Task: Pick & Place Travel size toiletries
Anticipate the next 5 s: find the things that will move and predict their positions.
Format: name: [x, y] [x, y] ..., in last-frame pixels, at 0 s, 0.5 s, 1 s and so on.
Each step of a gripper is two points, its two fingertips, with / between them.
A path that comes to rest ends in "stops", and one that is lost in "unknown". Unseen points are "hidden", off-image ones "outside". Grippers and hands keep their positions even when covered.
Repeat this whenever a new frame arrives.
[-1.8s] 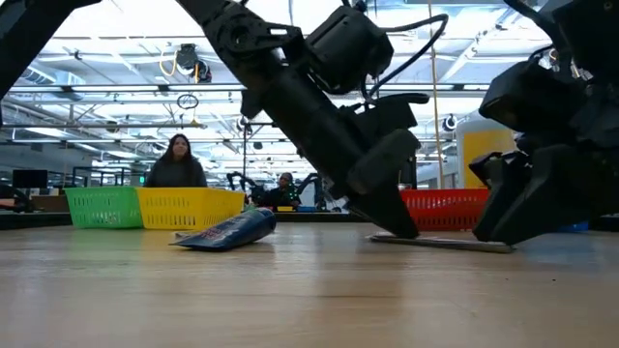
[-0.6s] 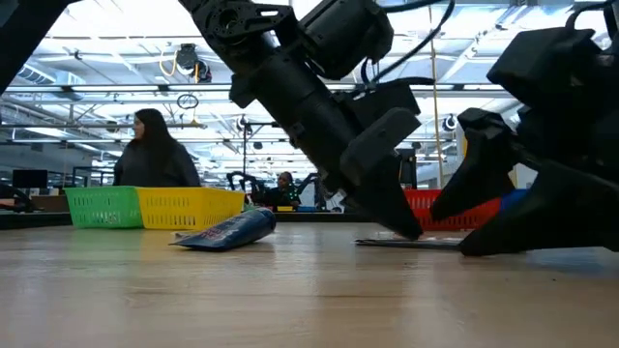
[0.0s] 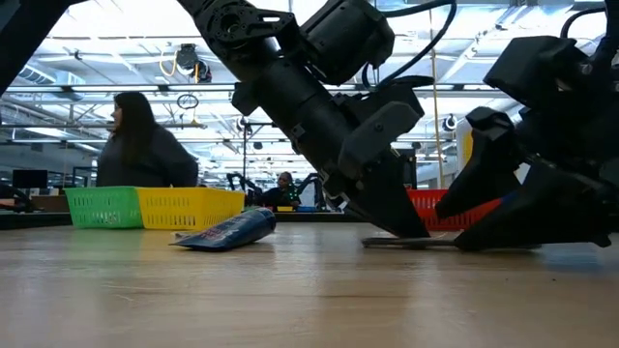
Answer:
plastic-wrapped black comb: [451, 243] [467, 206] [484, 169] [501, 131] [541, 141] hidden hidden hidden hidden hidden hidden
robot's left gripper: [413, 253]/[413, 253] [412, 254]/[413, 254] [405, 240]/[406, 240] [359, 209]/[360, 210] [362, 218]/[363, 218] [361, 218]/[362, 219] [361, 217]/[363, 218] [362, 217]/[363, 218] [337, 183]/[337, 183] [196, 108]/[196, 108] [169, 147]/[181, 145]
robot's right gripper: [454, 268]/[437, 235] [451, 262]/[435, 233] [443, 264]/[443, 262] [490, 155]/[490, 155] [549, 151]/[549, 151] [526, 196]/[526, 195] [531, 214]/[533, 212] [495, 175]/[504, 170] [420, 124]/[418, 129] [413, 175]/[411, 178] [407, 209]/[405, 214]

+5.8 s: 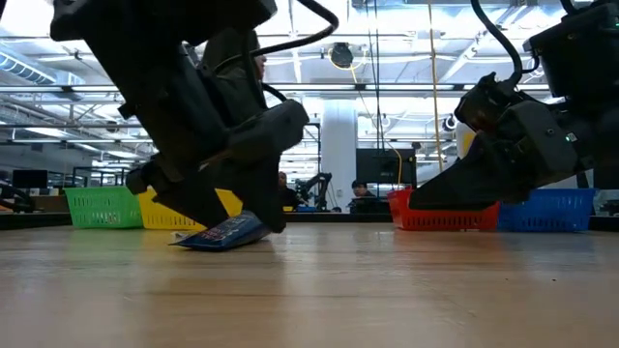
blue toothpaste tube: [228, 231] [223, 231] [198, 152] [198, 139] hidden hidden hidden hidden hidden hidden hidden
plastic-wrapped black comb: [224, 232] [224, 232] [224, 232] [224, 232] [224, 232] [224, 232] [224, 232] [224, 232] [224, 232] [224, 232] [241, 239]
yellow plastic basket: [191, 208] [191, 208] [191, 208] [191, 208] [187, 208] [181, 208] stops
green plastic basket: [108, 207] [108, 207] [108, 207] [108, 207] [106, 207] [100, 207] stops
robot's left gripper: [235, 233]/[281, 228] [249, 230]/[272, 230] [228, 161]/[243, 160] [217, 129]/[227, 133] [212, 180]/[223, 184] [206, 191]/[217, 196] [187, 186]/[204, 191] [215, 141]/[228, 137] [256, 193]/[267, 188] [248, 214]/[249, 215] [237, 237]/[238, 238]
robot's right gripper: [408, 209]/[406, 215] [408, 209]/[406, 215] [408, 209]/[406, 215] [408, 209]/[406, 215] [408, 209]/[406, 215] [408, 209]/[406, 215] [408, 209]/[406, 215] [410, 210]/[406, 215] [436, 172]/[422, 178] [437, 171]/[423, 177] [436, 167]/[423, 174]

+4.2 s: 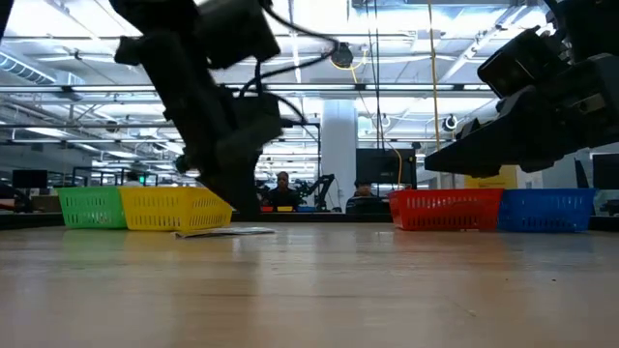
plastic-wrapped black comb: [224, 232] [224, 232] [251, 244] [267, 244] [283, 244] [301, 244] [334, 248] [366, 252] [407, 251] [402, 250] [399, 250]
robot's left gripper: [258, 217]/[262, 217] [239, 224]/[239, 224] [275, 232]/[275, 232] [325, 157]/[325, 157] [173, 268]/[173, 268] [212, 260]/[213, 260] [344, 190]/[345, 189] [307, 234]/[307, 233] [347, 294]/[347, 294] [353, 288]/[353, 287] [354, 260]/[354, 260]
robot's right gripper: [437, 166]/[423, 173] [437, 171]/[423, 178] [435, 159]/[421, 169] [424, 154]/[409, 168] [347, 175]/[350, 184] [345, 246]/[346, 248] [427, 198]/[411, 207] [432, 227]/[393, 203] [432, 274]/[384, 227] [411, 260]/[372, 211] [437, 277]/[392, 235]

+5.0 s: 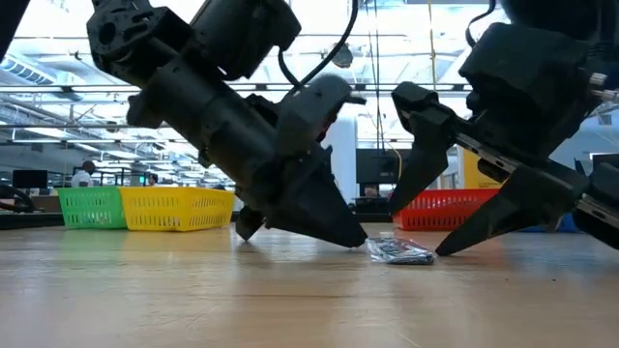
plastic-wrapped black comb: [399, 250] [382, 247] [380, 246] [392, 242] [417, 203] [447, 142] [490, 133] hidden hidden hidden hidden
robot's left gripper: [354, 260]/[354, 260] [350, 272]/[350, 272] [352, 271]/[352, 271] [372, 254]/[373, 254] [365, 205]/[367, 204] [303, 143]/[304, 142] [318, 170]/[320, 169] stops
robot's right gripper: [437, 277]/[392, 235] [402, 266]/[366, 227] [390, 244]/[363, 205] [389, 252]/[371, 229] [389, 238]/[385, 234] [435, 112]/[434, 111] [509, 141]/[510, 141] [547, 195]/[548, 195] [519, 201]/[527, 197] [476, 138]/[469, 151] [549, 62]/[522, 79]

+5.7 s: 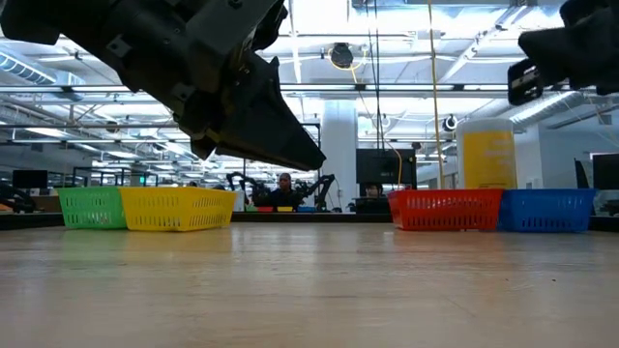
robot's left gripper: [323, 164]/[325, 162] [328, 167]/[330, 166] [330, 168]/[331, 167] [268, 206]/[269, 207] [287, 23]/[288, 21] outside [158, 28]/[156, 26] [139, 83]/[137, 81] [132, 73]/[130, 72] [138, 78]/[136, 77] [139, 75]/[137, 74]
robot's right gripper: [532, 56]/[532, 57] [507, 97]/[507, 97] [500, 108]/[500, 108] [500, 103]/[499, 103] stops

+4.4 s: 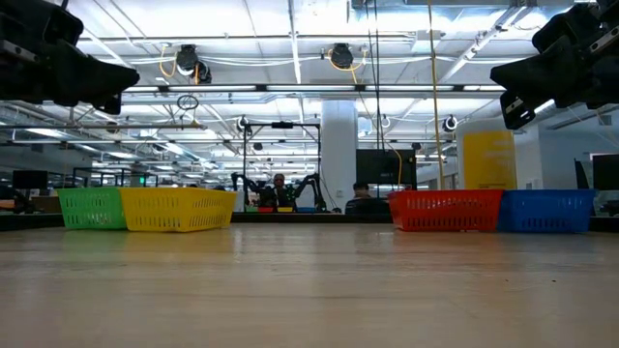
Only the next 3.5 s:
robot's right gripper: [500, 103]/[499, 103] [500, 103]/[499, 103] [500, 103]/[499, 103] [500, 102]/[500, 102] [489, 118]/[489, 118] stops

